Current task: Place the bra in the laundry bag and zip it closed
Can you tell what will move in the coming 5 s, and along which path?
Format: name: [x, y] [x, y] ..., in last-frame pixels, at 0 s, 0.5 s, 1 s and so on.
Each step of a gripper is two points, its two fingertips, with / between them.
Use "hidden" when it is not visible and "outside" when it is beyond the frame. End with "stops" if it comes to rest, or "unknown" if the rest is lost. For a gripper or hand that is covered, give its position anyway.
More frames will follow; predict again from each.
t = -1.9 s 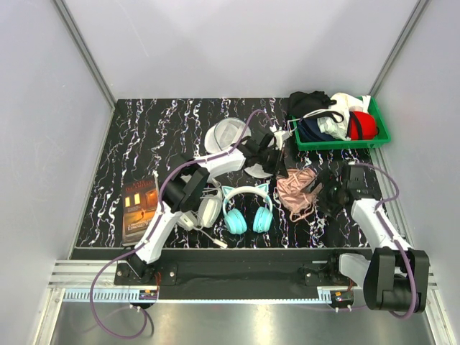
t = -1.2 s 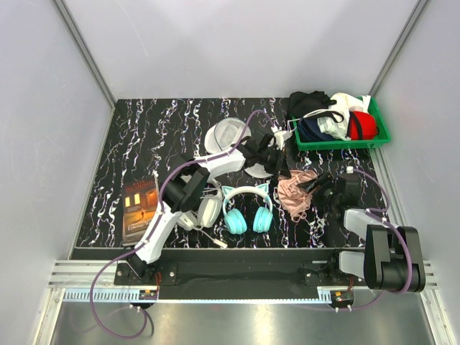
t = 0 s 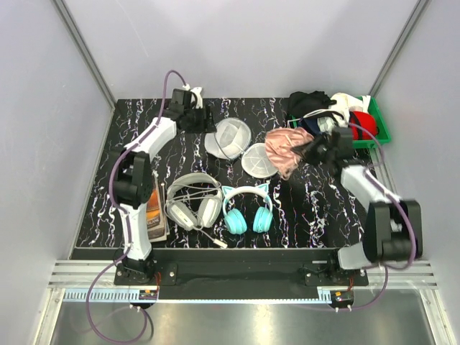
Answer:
pink satin bra: [286, 149] [249, 137] [234, 138] [234, 140] [228, 139] [224, 139] [224, 139] [228, 140] [233, 140] stops
white mesh laundry bag: [241, 147] [240, 147] [236, 147] [235, 148] [231, 147] [231, 146] [233, 144] [238, 144] stops
robot's left gripper: [203, 131]/[217, 130] [217, 137]/[217, 137] [220, 141]/[220, 141] [224, 157]/[230, 155] [195, 144]/[199, 142] [200, 156]/[201, 156] [208, 156]/[208, 156] [208, 157]/[209, 156] [195, 139]/[201, 138] [244, 129]/[247, 130] [238, 148]/[241, 149]
robot's right gripper: [293, 150]/[293, 150] [256, 138]/[256, 138] [242, 138]/[242, 138] [237, 139]/[237, 139] [233, 141]/[233, 141] [230, 141]/[230, 141] [227, 147]/[227, 147] [230, 144]/[241, 147] [246, 129]/[265, 133] [273, 139]/[284, 144] [275, 148]/[282, 152]

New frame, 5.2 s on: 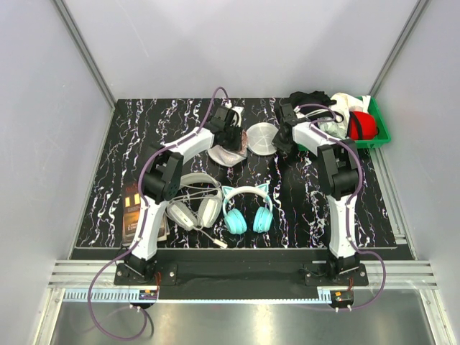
white mesh laundry bag: [240, 144] [238, 141] [235, 139] [234, 141] [235, 141] [232, 139] [233, 137] [235, 138] [233, 140] [231, 143] [231, 144]
robot's left gripper: [237, 148]/[240, 148] [232, 148]/[236, 149] [227, 147]/[236, 149] [244, 138]/[258, 148] [256, 138]/[259, 140] [226, 141]/[226, 141] [226, 124]/[226, 124] [223, 129]/[223, 129] [222, 133]/[222, 133] [213, 143]/[217, 139] [222, 150]/[231, 152]
robot's right gripper: [278, 149]/[278, 149] [282, 141]/[282, 141] [272, 128]/[272, 128] [271, 133]/[271, 133] [269, 134]/[269, 134] [257, 132]/[275, 139] [240, 149]/[252, 159] [244, 150]/[255, 161] [239, 140]/[246, 152] [239, 143]/[241, 148] [240, 146]/[241, 148]

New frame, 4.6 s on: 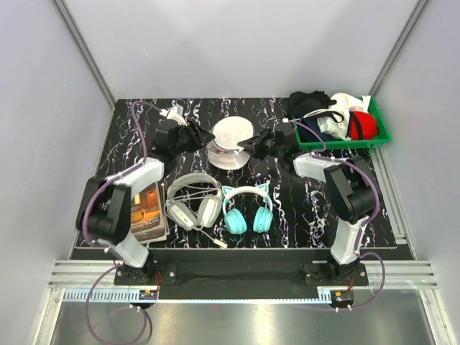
robot's left gripper: [207, 140]/[214, 136] [228, 159]/[234, 160] [232, 160]/[241, 161] [234, 156]/[235, 156] [215, 156]/[215, 156] [226, 150]/[226, 150] [243, 158]/[243, 158] [232, 157]/[232, 157] [221, 150]/[221, 150] [245, 162]/[245, 162] [222, 154]/[222, 154]
robot's right gripper: [239, 144]/[240, 146] [239, 145]/[240, 147] [237, 146]/[239, 148] [237, 146]/[237, 148] [236, 148]/[236, 149] [247, 130]/[258, 142] [241, 147]/[249, 160] [246, 150]/[246, 150] [249, 129]/[259, 139] [251, 148]/[255, 160] [253, 145]/[253, 145]

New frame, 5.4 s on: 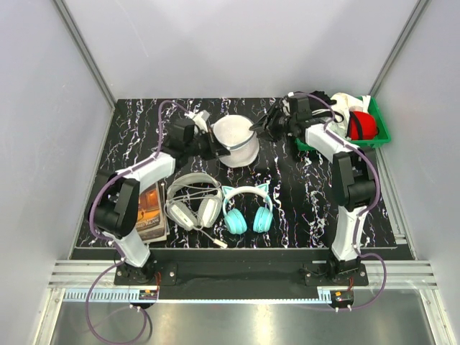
robot's left gripper: [229, 152]/[229, 152] [244, 160]/[244, 160] [241, 156]/[241, 156] [222, 152]/[222, 152] [229, 160]/[237, 158] [213, 149]/[220, 150] [218, 145]/[224, 147] [225, 146]/[227, 147] [231, 146]/[231, 146] [232, 152]/[232, 152] [218, 145]/[221, 146]
robot's right gripper: [251, 129]/[257, 136] [250, 147]/[256, 159] [251, 146]/[251, 146] [251, 134]/[256, 141] [245, 143]/[254, 156] [241, 141]/[249, 154] [241, 140]/[249, 153] [239, 139]/[246, 152] [236, 139]/[243, 152] [245, 145]/[245, 145] [248, 142]/[252, 148]

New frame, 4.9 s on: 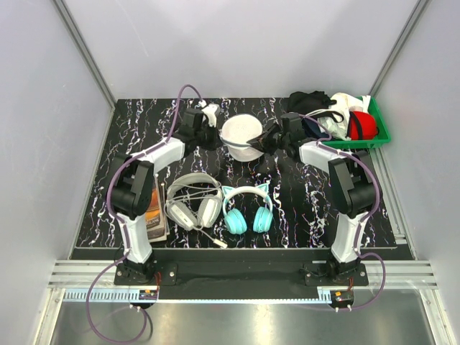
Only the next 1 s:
robot's left gripper: [221, 144]/[221, 144] [212, 146]/[226, 149] [230, 203]/[240, 214]
robot's right gripper: [250, 143]/[250, 144] [257, 149]/[276, 158] [279, 191]/[299, 192]

